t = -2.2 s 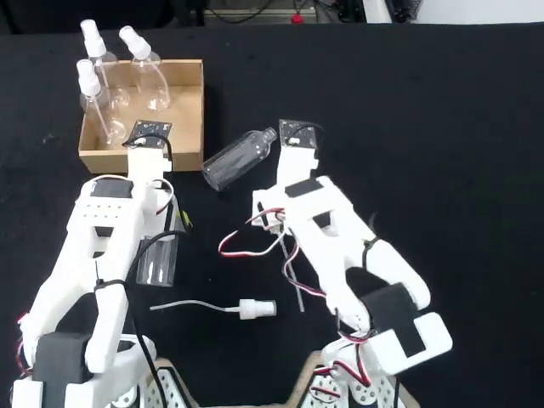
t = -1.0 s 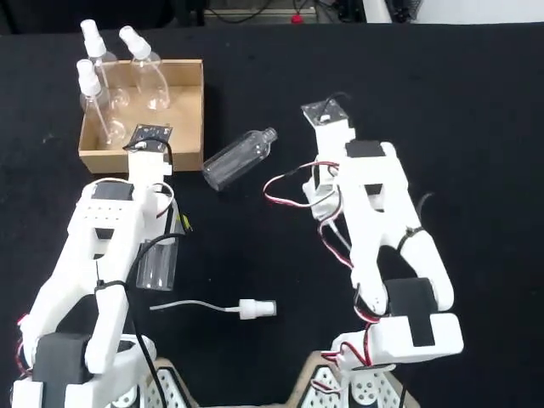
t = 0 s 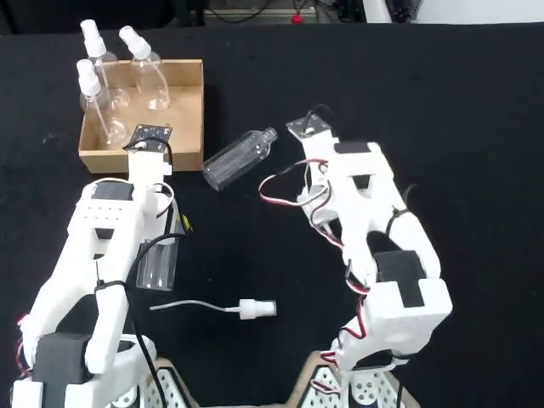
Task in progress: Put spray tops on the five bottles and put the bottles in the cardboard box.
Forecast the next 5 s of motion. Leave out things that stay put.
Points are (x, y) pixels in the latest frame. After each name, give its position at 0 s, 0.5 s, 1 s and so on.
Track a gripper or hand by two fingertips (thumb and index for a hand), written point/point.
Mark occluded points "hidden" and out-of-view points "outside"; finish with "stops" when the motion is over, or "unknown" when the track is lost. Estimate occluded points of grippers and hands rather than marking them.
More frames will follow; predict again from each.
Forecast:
clear plastic bottle: (159, 247) (158, 247) (156, 238) (218, 240) (261, 258) (265, 255) (266, 254) (267, 253) (265, 250) (263, 249) (262, 247)
white spray top with tube: (320, 212) (330, 176) (324, 140) (360, 133) (374, 146) (379, 150) (364, 155) (349, 159) (312, 183) (298, 189) (286, 196)
left gripper: (145, 225)/(189, 228) (144, 223)/(189, 226) (143, 212)/(186, 217) (219, 209)/(255, 239) (259, 229)/(293, 266) (264, 225)/(299, 263) (265, 224)/(300, 261) (266, 223)/(301, 260) (264, 220)/(299, 257) (262, 218)/(296, 255) (262, 215)/(296, 252)
right gripper: (302, 201)/(320, 189) (316, 161)/(336, 155) (316, 112)/(338, 110) (351, 99)/(379, 104) (366, 115)/(398, 127) (374, 122)/(407, 136) (359, 125)/(392, 138) (344, 128)/(377, 141) (306, 154)/(338, 162) (290, 164)/(322, 170) (277, 175)/(310, 179)

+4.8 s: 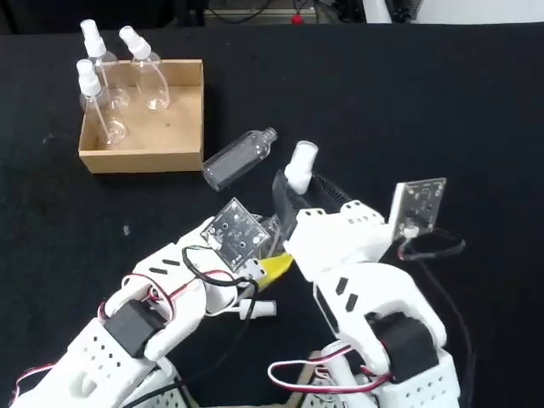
clear plastic bottle: (262, 248) (262, 245) (261, 241) (261, 237) (260, 234) (255, 225) (248, 214) (254, 220) (261, 231) (264, 237) (256, 232)
white spray top with tube: (289, 192) (282, 202) (279, 206) (277, 208) (275, 211) (268, 200) (261, 186) (266, 193) (274, 204) (279, 213) (268, 210)
left gripper: (260, 217)/(295, 254) (264, 213)/(297, 249) (264, 210)/(298, 244) (264, 206)/(298, 239) (264, 202)/(298, 234) (257, 194)/(291, 224) (247, 184)/(284, 213) (253, 191)/(291, 220) (260, 200)/(297, 232) (264, 207)/(299, 242) (254, 202)/(290, 235)
right gripper: (280, 170)/(312, 174) (273, 183)/(306, 186) (269, 189)/(302, 188) (266, 193)/(299, 188) (263, 197)/(296, 188) (266, 195)/(314, 176) (290, 186)/(327, 174) (322, 162)/(338, 156) (322, 141)/(339, 136) (311, 150)/(328, 146) (308, 167)/(324, 162)

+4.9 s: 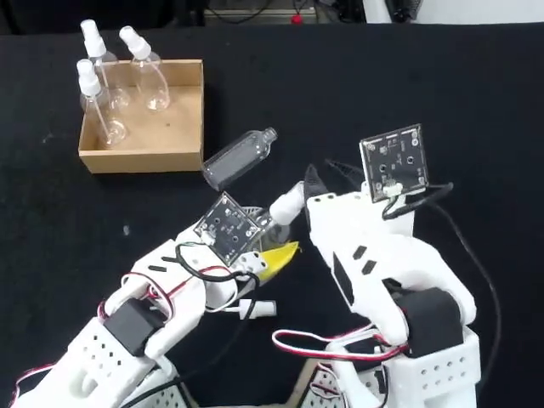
clear plastic bottle: (264, 239) (221, 206) (178, 173) (140, 133) (145, 122) (149, 111) (151, 99) (150, 92) (146, 92) (148, 93) (150, 97)
white spray top with tube: (278, 218) (228, 181) (179, 145) (136, 103) (141, 93) (145, 83) (146, 73) (145, 68) (141, 68) (143, 70) (145, 74)
left gripper: (264, 208)/(298, 243) (212, 178)/(254, 203) (161, 148)/(210, 162) (118, 110)/(171, 116) (123, 100)/(173, 105) (128, 89)/(175, 94) (131, 78)/(177, 80) (131, 72)/(175, 72) (129, 74)/(170, 73) (131, 74)/(171, 74) (133, 78)/(172, 77)
right gripper: (310, 165)/(326, 160) (300, 177)/(316, 172) (290, 189)/(306, 185) (277, 203)/(293, 198) (275, 208)/(291, 203) (272, 212)/(288, 208) stops
human hand: outside outside outside outside outside outside outside outside (79, 404)/(57, 398) (90, 395)/(68, 388) (96, 386)/(74, 377)

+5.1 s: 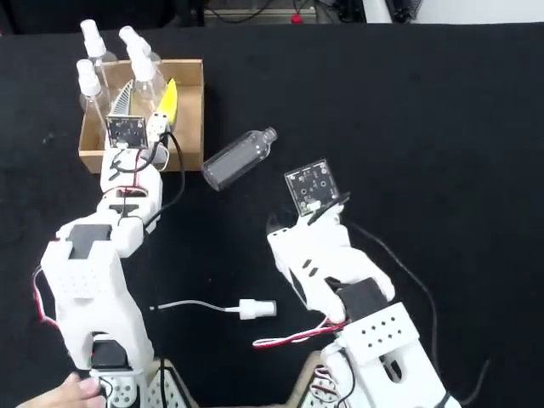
left gripper: (133, 79)/(173, 78) (136, 83)/(175, 82) (137, 84)/(176, 83) (138, 84)/(176, 84) (136, 79)/(175, 78) (136, 80)/(174, 79) (138, 80)/(178, 79) (139, 80)/(180, 80) (138, 80)/(179, 80) (138, 80)/(180, 80) (137, 81)/(184, 82)
human hand: (97, 384)/(75, 375) (103, 383)/(82, 376) (105, 377)/(85, 372) (108, 371)/(87, 369) (102, 366)/(80, 365) (105, 365)/(82, 363) (107, 366)/(84, 365) (104, 369)/(82, 368) (93, 369)/(74, 367) (93, 372)/(74, 369) (93, 374)/(72, 371)

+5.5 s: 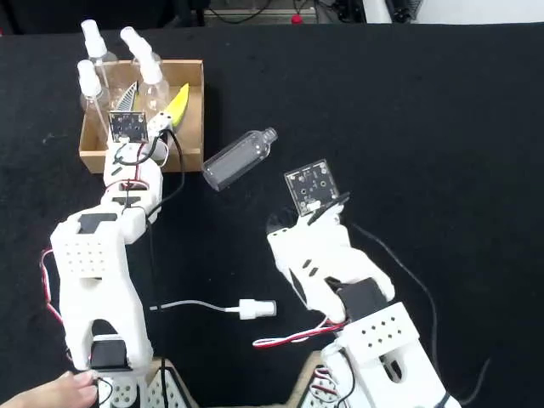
left gripper: (137, 82)/(188, 83) (123, 88)/(174, 88) (122, 88)/(172, 88) (115, 90)/(168, 89) (105, 103)/(160, 101) (64, 151)/(116, 140) (44, 201)/(93, 188) (66, 227)/(117, 222) (109, 210)/(160, 212) (156, 182)/(205, 192) (202, 154)/(251, 173)
right gripper: (271, 214)/(287, 210) (271, 214)/(287, 210) (271, 214)/(287, 210) (271, 214)/(287, 210) (271, 214)/(287, 210) (271, 214)/(287, 210) (272, 218)/(287, 213) (272, 218)/(287, 213) (282, 213)/(298, 209) (296, 207)/(311, 205) (309, 201)/(325, 200)
human hand: (93, 376)/(70, 373) (76, 382)/(54, 379) (61, 382)/(40, 380) (62, 398)/(41, 396) outside outside outside outside outside outside outside

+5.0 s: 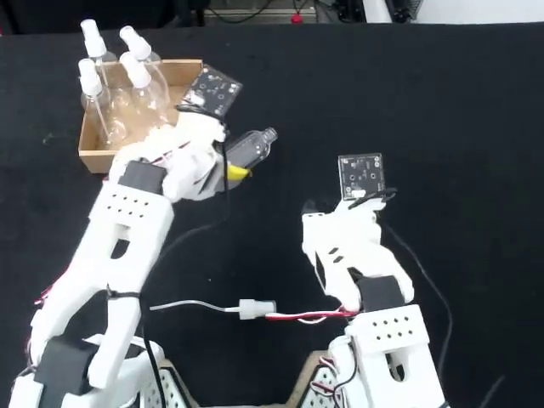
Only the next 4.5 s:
left gripper: (202, 154)/(251, 173) (221, 151)/(267, 175) (232, 149)/(277, 176) (212, 138)/(256, 158) (183, 113)/(226, 124) (150, 148)/(179, 154) (146, 181)/(173, 188) stops
right gripper: (309, 201)/(325, 200) (309, 200)/(325, 199) (309, 200)/(325, 199) (309, 200)/(325, 199) (309, 193)/(325, 192) (306, 157)/(323, 157) (283, 113)/(299, 115) (261, 124)/(278, 127) (240, 137)/(264, 143) (240, 145)/(264, 154)

